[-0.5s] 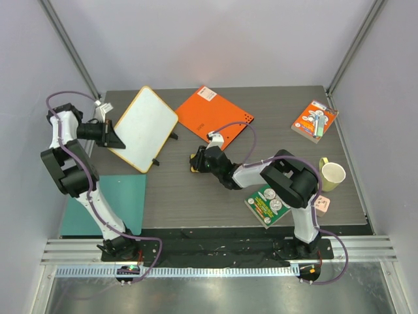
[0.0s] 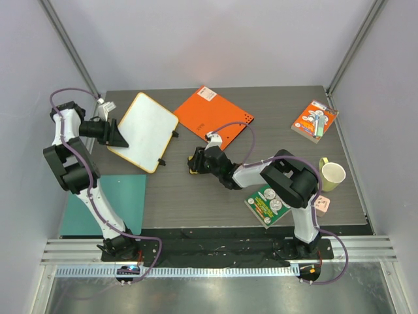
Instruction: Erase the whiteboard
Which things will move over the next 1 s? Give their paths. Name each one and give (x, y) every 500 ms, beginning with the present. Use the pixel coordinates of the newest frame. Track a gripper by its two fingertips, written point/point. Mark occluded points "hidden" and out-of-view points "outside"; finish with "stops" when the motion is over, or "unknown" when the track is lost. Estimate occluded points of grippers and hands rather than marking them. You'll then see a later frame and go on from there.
robot's left gripper: (125, 144)/(129, 145) (120, 143)/(130, 145) (89, 128)/(111, 128)

